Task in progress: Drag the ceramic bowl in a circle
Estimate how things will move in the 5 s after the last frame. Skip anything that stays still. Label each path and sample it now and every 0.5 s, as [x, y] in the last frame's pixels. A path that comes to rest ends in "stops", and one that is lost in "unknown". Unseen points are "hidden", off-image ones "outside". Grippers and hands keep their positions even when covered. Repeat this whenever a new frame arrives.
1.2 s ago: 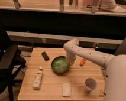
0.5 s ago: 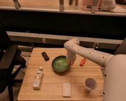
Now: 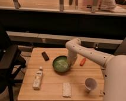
green ceramic bowl: [62, 64] [62, 64] [64, 63] [64, 63] [65, 63] [63, 63] stops

